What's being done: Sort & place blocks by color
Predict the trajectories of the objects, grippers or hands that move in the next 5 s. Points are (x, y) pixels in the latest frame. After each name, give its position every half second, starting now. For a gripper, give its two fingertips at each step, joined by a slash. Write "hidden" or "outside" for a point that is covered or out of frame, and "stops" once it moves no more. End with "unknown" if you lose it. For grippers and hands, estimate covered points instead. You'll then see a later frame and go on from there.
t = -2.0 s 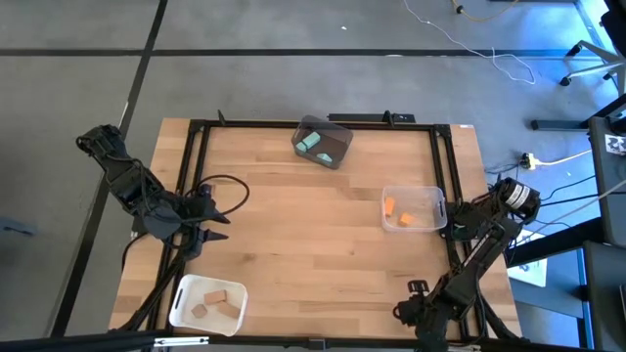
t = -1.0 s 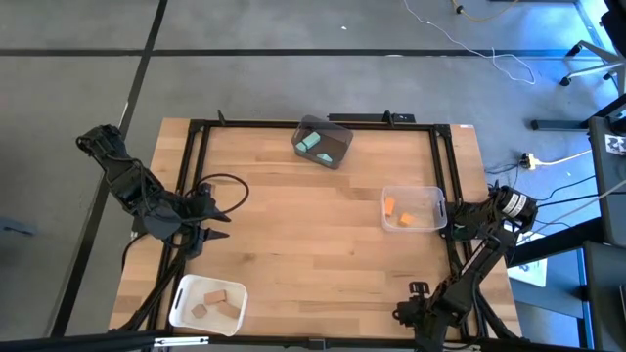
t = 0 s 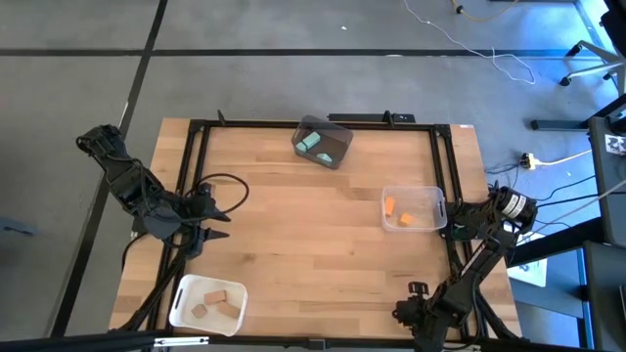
robot's left gripper: (231, 222)/(229, 235) (232, 219)/(231, 233) (232, 219)/(231, 233) (232, 219)/(231, 232) (232, 219)/(230, 232) (233, 215)/(232, 229) (235, 212)/(234, 225) (235, 211)/(234, 225) (240, 181)/(245, 192) (240, 167)/(246, 178) (238, 159)/(245, 168)
robot's right gripper: (406, 323)/(405, 311) (406, 321)/(405, 310) (402, 309)/(403, 301) (395, 288)/(397, 279) (402, 250)/(406, 242) (405, 216)/(412, 211) (402, 208)/(408, 204) (397, 205)/(410, 198) (330, 177)/(339, 166) (319, 182)/(328, 173) (330, 166)/(339, 158)

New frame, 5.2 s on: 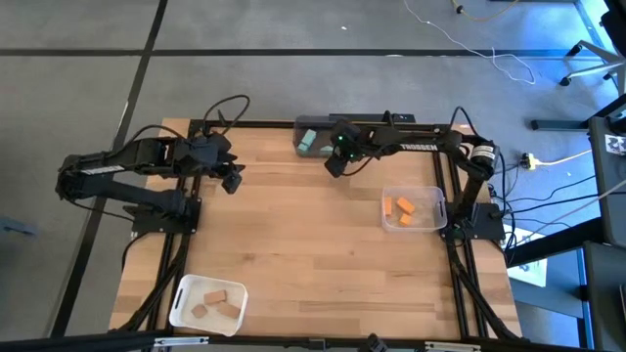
robot's left gripper: (238, 158)/(245, 166) (236, 155)/(242, 164) (232, 151)/(238, 158) (211, 148)/(212, 148) (187, 148)/(187, 148) (196, 153)/(196, 153) (195, 155)/(195, 155) (216, 163)/(216, 163) (234, 171)/(234, 171) (245, 176)/(245, 176) (247, 180)/(247, 180)
robot's right gripper: (333, 158)/(342, 150) (321, 154)/(326, 144) (323, 138)/(325, 133) (354, 128)/(354, 128) (394, 130)/(394, 130) (400, 155)/(400, 155) (416, 164)/(416, 164) (420, 171)/(420, 171) (420, 173)/(420, 173) (399, 185)/(399, 185) (393, 192)/(393, 191)

